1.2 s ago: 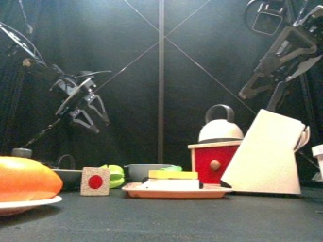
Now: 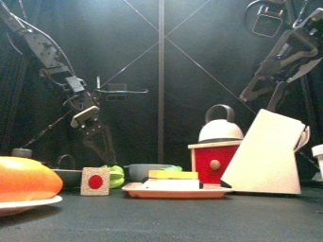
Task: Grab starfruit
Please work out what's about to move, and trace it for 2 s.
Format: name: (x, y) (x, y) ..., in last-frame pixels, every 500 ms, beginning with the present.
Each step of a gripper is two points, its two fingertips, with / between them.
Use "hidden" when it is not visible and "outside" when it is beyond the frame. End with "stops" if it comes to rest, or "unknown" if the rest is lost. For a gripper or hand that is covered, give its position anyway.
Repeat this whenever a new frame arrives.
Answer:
green starfruit: (109, 177) (109, 177) (109, 177) (112, 172) (115, 165)
left gripper: (111, 170)/(115, 164) (103, 181)/(108, 174) (102, 183)/(106, 177) (106, 177)/(108, 173) (113, 170)/(114, 166)

